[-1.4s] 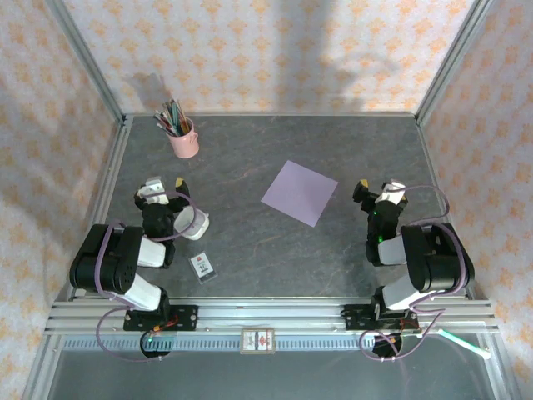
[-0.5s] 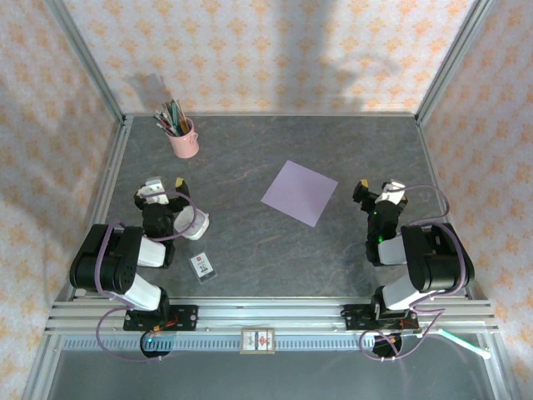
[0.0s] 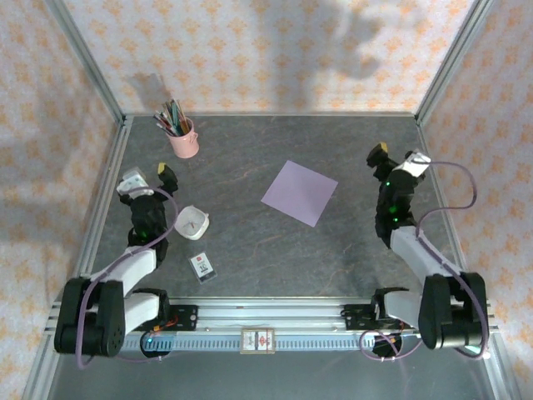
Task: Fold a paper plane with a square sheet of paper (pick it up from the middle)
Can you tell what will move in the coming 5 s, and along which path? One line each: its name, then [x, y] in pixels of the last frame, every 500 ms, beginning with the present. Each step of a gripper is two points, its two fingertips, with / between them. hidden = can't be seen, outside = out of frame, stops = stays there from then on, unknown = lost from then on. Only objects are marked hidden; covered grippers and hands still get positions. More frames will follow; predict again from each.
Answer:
purple square paper sheet: [300, 193] [293, 195] [285, 197] [264, 208] [258, 212] stops
robot's left gripper: [132, 180]/[160, 166] [178, 183]/[204, 172] [187, 189]/[214, 179] [192, 196]/[219, 187] [237, 204]/[265, 206] [247, 203]/[274, 211] [244, 204]/[270, 212] stops
robot's right gripper: [384, 147]/[410, 163] [297, 195]/[317, 195] [292, 201]/[308, 201] [256, 219]/[273, 219] [305, 172]/[331, 178] [320, 180]/[348, 185] [321, 184]/[349, 188] stops

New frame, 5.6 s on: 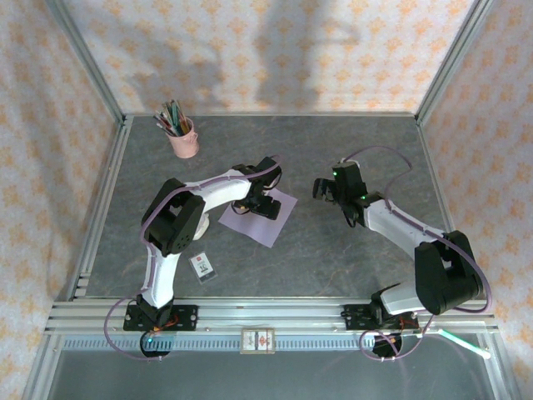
purple square paper sheet: [258, 212] [260, 213] [282, 215] [285, 225] [279, 231] [279, 232] [280, 231] [280, 230] [279, 227] [276, 224] [272, 223]
robot's left gripper: [247, 207]/[270, 214] [256, 210]/[268, 213] [286, 207]/[291, 207] [281, 226]/[285, 224] [273, 232]/[278, 229] [271, 232]/[279, 229] [270, 232]/[280, 230] [268, 231]/[277, 229] [267, 229]/[278, 227] [266, 227]/[278, 225] [264, 224]/[271, 223]
robot's right gripper: [321, 187]/[350, 191] [321, 186]/[349, 191] [318, 178]/[346, 182] [303, 198]/[324, 201] [289, 217]/[298, 218] [283, 213]/[288, 214] [277, 210]/[282, 210] [283, 204]/[289, 205] [291, 214]/[298, 215] stops

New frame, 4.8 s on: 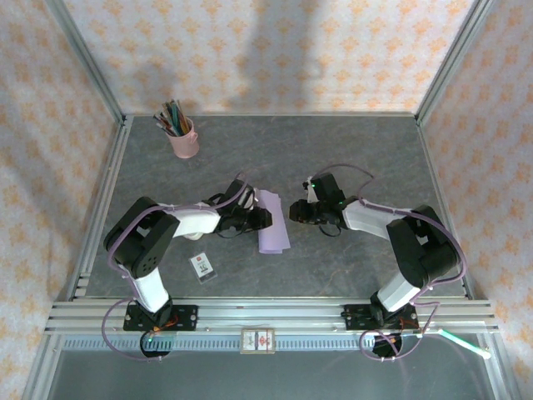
robot's left gripper: [262, 224]/[270, 222] [269, 227]/[276, 226] [267, 228]/[277, 228] [266, 228]/[274, 228] [264, 230]/[270, 230] [264, 230]/[268, 231] [267, 232]/[271, 232] stops
robot's right gripper: [291, 214]/[298, 215] [299, 210]/[306, 211] [298, 212]/[305, 213] [297, 213]/[304, 214] [297, 214]/[304, 214] [290, 220]/[297, 221] [286, 249]/[289, 250] [283, 252]/[285, 253] [279, 253]/[281, 253] [275, 252]/[277, 253] [273, 250]/[274, 251]

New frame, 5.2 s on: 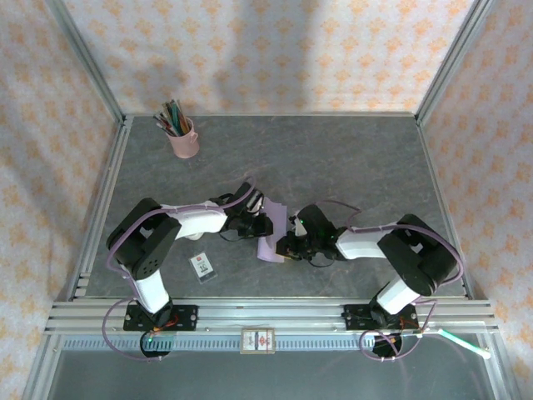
robot's right gripper: [275, 252]/[277, 252] [293, 230]/[296, 231] [298, 223]/[300, 223] [292, 218]/[295, 219] [287, 213]/[289, 214] stops

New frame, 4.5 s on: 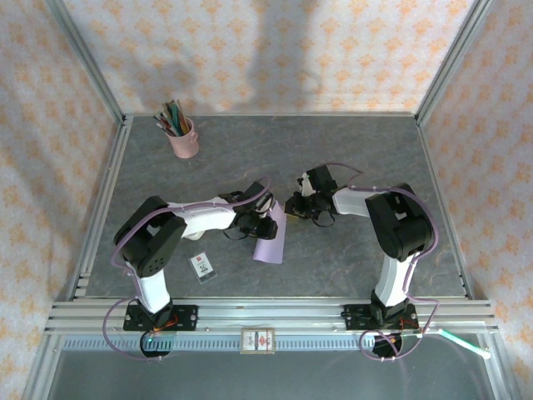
robot's left gripper: [262, 233]/[272, 235] [262, 233]/[272, 235] [262, 233]/[272, 235] [261, 234]/[271, 236] [261, 235]/[271, 236] [261, 235]/[271, 236] [261, 235]/[271, 236] [261, 235]/[271, 236] [261, 232]/[275, 235] [248, 230]/[266, 233] [271, 222]/[276, 222]
robot's right gripper: [285, 212]/[287, 212] [285, 212]/[287, 212] [285, 212]/[287, 212] [286, 205]/[288, 206] [290, 212]/[291, 213] [282, 228]/[283, 228] stops

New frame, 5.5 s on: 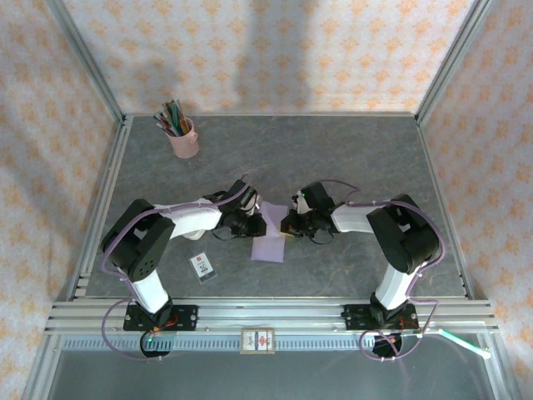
robot's left gripper: [260, 233]/[264, 232] [257, 235]/[263, 235] [256, 243]/[261, 242] [259, 247]/[264, 245] [257, 248]/[263, 247] [253, 256]/[259, 255] [265, 220]/[271, 219] [261, 218]/[267, 217] [263, 209]/[269, 208] stops

